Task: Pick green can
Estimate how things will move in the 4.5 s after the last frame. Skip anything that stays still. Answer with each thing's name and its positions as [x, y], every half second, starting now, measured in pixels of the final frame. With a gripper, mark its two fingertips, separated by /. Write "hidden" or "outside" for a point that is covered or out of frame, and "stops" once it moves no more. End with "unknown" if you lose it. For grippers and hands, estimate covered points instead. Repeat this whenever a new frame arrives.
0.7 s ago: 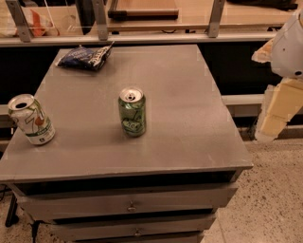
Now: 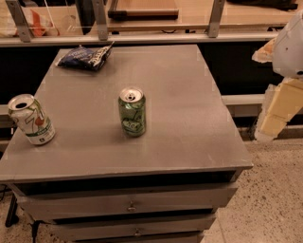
green soda can: [133, 112] [133, 112] [133, 112] [133, 112] [133, 112] [133, 112] [132, 112] [132, 111] [135, 102] [139, 86]
robot gripper: [259, 138]/[253, 57] [225, 134]/[220, 63] [191, 130]/[187, 69] [162, 128]/[160, 68] [143, 129]/[141, 71] [137, 132]/[133, 76] [129, 127]/[129, 85] [124, 120]/[127, 94] [127, 109]/[130, 84] [131, 93]/[134, 67]

